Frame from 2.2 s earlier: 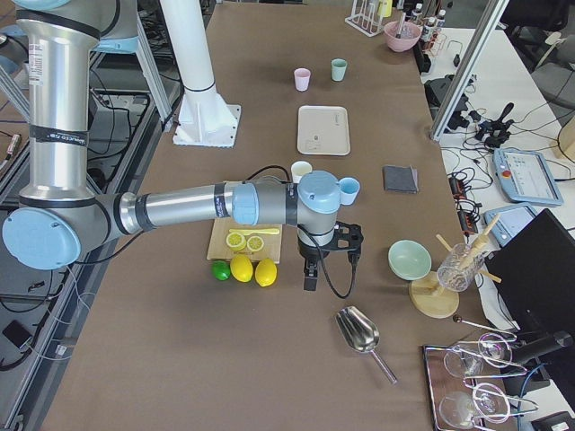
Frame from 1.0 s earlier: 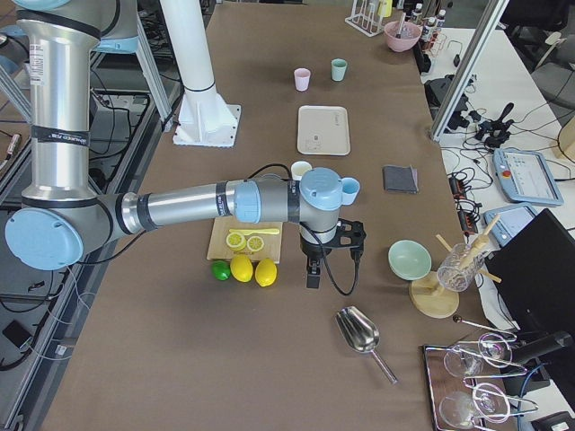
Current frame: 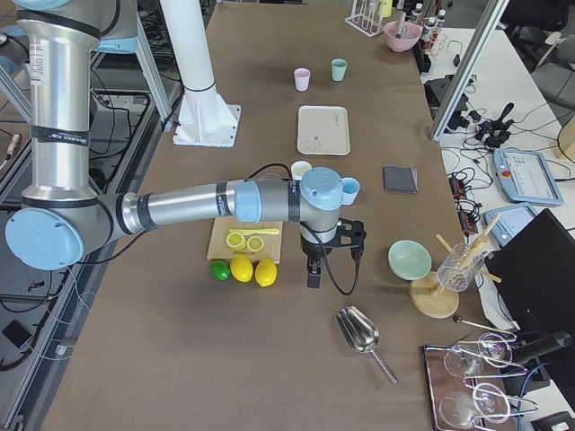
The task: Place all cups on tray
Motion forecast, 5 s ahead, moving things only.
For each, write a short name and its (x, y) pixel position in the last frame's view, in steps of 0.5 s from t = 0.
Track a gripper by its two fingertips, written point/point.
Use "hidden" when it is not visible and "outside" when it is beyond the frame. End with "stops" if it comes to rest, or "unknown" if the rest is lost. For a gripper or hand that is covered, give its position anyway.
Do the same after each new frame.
robot's left gripper: outside outside outside outside/(332, 2) (339, 15)/(336, 21) (327, 34)/(326, 40) (311, 53)/(309, 61) (304, 61)/(302, 70) (303, 67)/(301, 73) (300, 73)/(300, 75) (304, 73)/(304, 73)
robot's right gripper: (316, 253)/(313, 283) (316, 253)/(313, 283) (315, 252)/(313, 282) (315, 250)/(313, 280) (316, 249)/(314, 279) (316, 248)/(314, 278) (317, 246)/(316, 276) (317, 246)/(316, 276) (317, 243)/(316, 274) (318, 240)/(317, 270) (324, 227)/(324, 257)

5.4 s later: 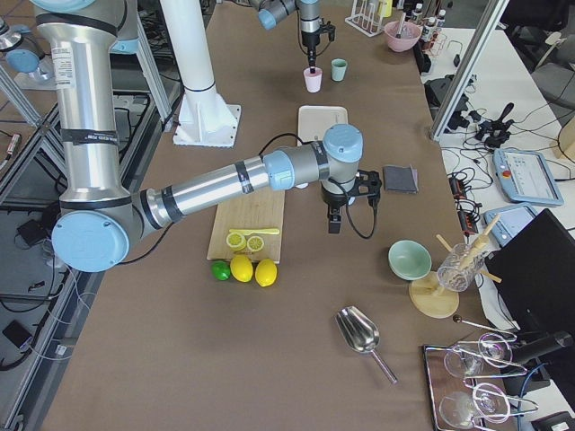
pink cup: (313, 80) (314, 80) hidden hidden hidden hidden hidden (311, 107) (311, 107) hidden hidden
cream cup: (301, 174) (301, 174) (301, 174) (301, 174) (301, 174) (301, 174) (301, 174) (301, 174) (301, 174) (306, 165) (315, 148)
robot's left gripper: (312, 73)/(312, 73) (314, 75)/(314, 75) (316, 80)/(316, 81) (315, 90)/(315, 90) (311, 98)/(311, 98) (310, 100)/(310, 101) (313, 93)/(312, 103) (315, 90)/(314, 101) (316, 89)/(316, 100) (324, 81)/(324, 92) (339, 64)/(338, 74)
robot's right gripper: (333, 202)/(332, 229) (324, 166)/(323, 188) (321, 149)/(319, 167) (320, 151)/(319, 169) (320, 153)/(319, 171) (319, 155)/(318, 172) (312, 163)/(311, 180) (305, 168)/(304, 185) (304, 175)/(303, 184) (304, 170)/(304, 170) (312, 149)/(312, 149)

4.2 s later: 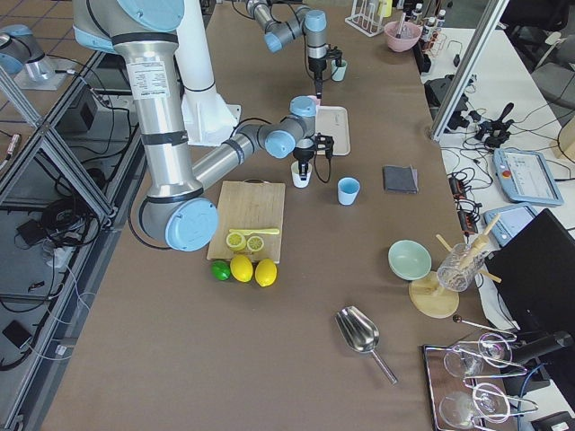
cream cup: (301, 174) (310, 158) (318, 141) (318, 137) (316, 135) stops
robot's left gripper: (318, 87)/(318, 98) (330, 75)/(330, 85) (345, 57)/(343, 67) (354, 42)/(350, 52) (357, 38)/(353, 49) (357, 43)/(353, 53) (346, 49)/(342, 58) (336, 58)/(332, 67) (334, 67)/(332, 71) (340, 63)/(340, 64) (341, 61)/(341, 62)
robot's right gripper: (304, 175)/(303, 180) (306, 162)/(306, 163) (319, 142)/(319, 143) (328, 133)/(328, 134) (318, 136)/(318, 136) (316, 135)/(316, 136) (319, 123)/(318, 135) (326, 115)/(324, 133) (330, 116)/(328, 134) (334, 117)/(331, 135) (343, 134)/(342, 153)

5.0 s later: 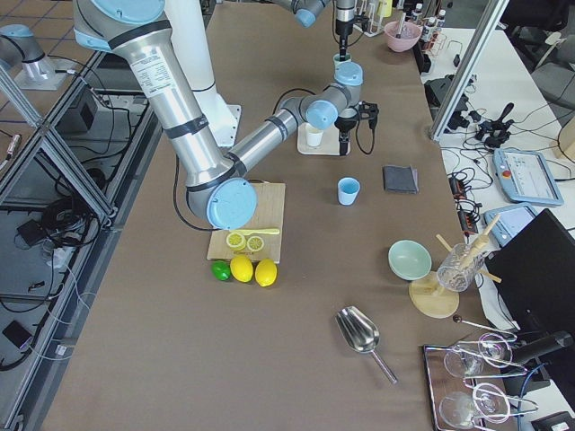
green cup: (341, 65) (338, 80) (334, 95) (332, 106) (334, 107) (336, 108) (336, 108) (336, 108) hidden hidden hidden
blue cup: (349, 190) (349, 190) (349, 190) (349, 190) (349, 190) (348, 189) (346, 179) (344, 169) (341, 156) (338, 144) (337, 135)
robot's left gripper: (341, 63)/(341, 63) (333, 89)/(333, 90) (329, 98)/(329, 98) (332, 102)/(332, 102) (339, 92)/(339, 101) (340, 87)/(340, 98) (341, 83)/(341, 93) (349, 67)/(348, 77) (357, 48)/(353, 57) (360, 36)/(355, 46) (365, 25)/(360, 36)
robot's right gripper: (344, 135)/(343, 155) (358, 161)/(359, 180) (361, 178)/(363, 197) (359, 182)/(361, 202) (350, 186)/(351, 205) (344, 191)/(345, 209) (345, 192)/(345, 195) (346, 167)/(346, 168) (343, 145)/(343, 145) (339, 138)/(339, 139) (334, 136)/(334, 137)

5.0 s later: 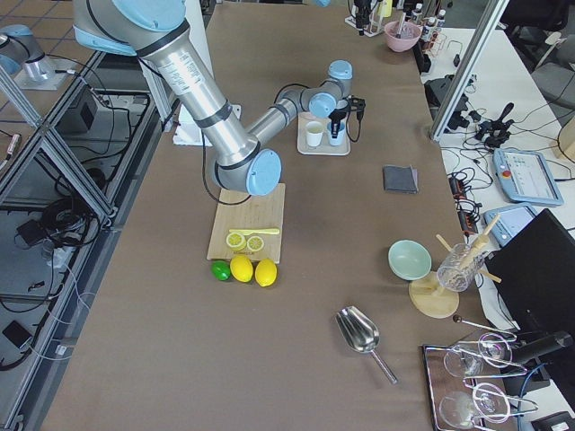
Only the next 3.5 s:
robot's left gripper: (365, 25)/(360, 35) (364, 22)/(359, 32) (356, 14)/(352, 24) outside outside outside stops
robot's right gripper: (334, 136)/(334, 137) (349, 121)/(347, 133) (353, 119)/(349, 137) (336, 166)/(336, 187) (323, 233)/(324, 262) (311, 258)/(309, 290) stops

